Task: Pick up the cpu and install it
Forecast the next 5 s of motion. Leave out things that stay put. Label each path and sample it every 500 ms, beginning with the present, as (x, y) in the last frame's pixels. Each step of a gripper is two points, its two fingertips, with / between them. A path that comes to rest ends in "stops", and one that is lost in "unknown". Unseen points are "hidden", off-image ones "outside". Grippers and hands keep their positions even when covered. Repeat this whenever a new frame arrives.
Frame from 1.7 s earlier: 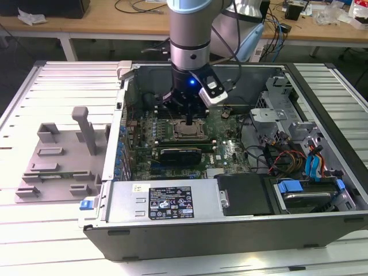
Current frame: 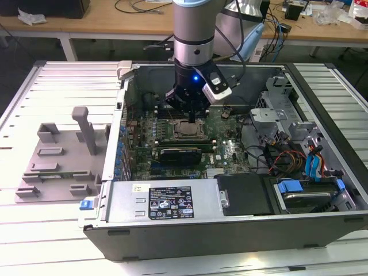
gripper: (192, 122)/(191, 122) (191, 122)/(191, 122) (186, 122)/(186, 122) (186, 122)/(185, 122) (186, 118)/(186, 118) (186, 117)/(186, 117) (183, 117)/(183, 117) (180, 117)/(180, 117) (179, 115)/(179, 115) (176, 113)/(176, 113) (173, 113)/(173, 113)

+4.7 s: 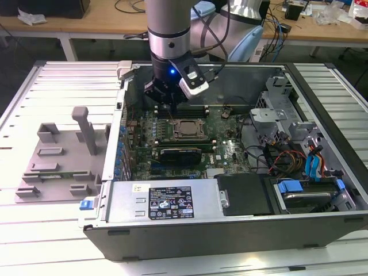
gripper: (174, 113)/(174, 113) (172, 113)/(172, 113) (171, 113)/(171, 113) (170, 113)/(170, 113) (167, 114)/(167, 114) (165, 112)/(165, 112) (164, 111)/(164, 111) (163, 108)/(163, 108) (162, 107)/(162, 107) (160, 107)/(160, 107) (160, 104)/(160, 104)

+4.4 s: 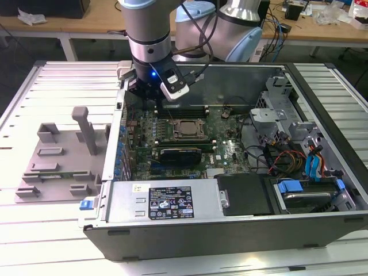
thin metal CPU socket lever: (170, 113) (170, 113) (171, 113) (174, 112) (185, 114) stops
gripper: (160, 107)/(160, 107) (160, 105)/(160, 105) (161, 104)/(161, 104) (170, 104)/(170, 105) (175, 105)/(175, 105) (177, 107)/(177, 107) (180, 109)/(180, 109) (182, 110)/(182, 110) (183, 110)/(182, 110) stops

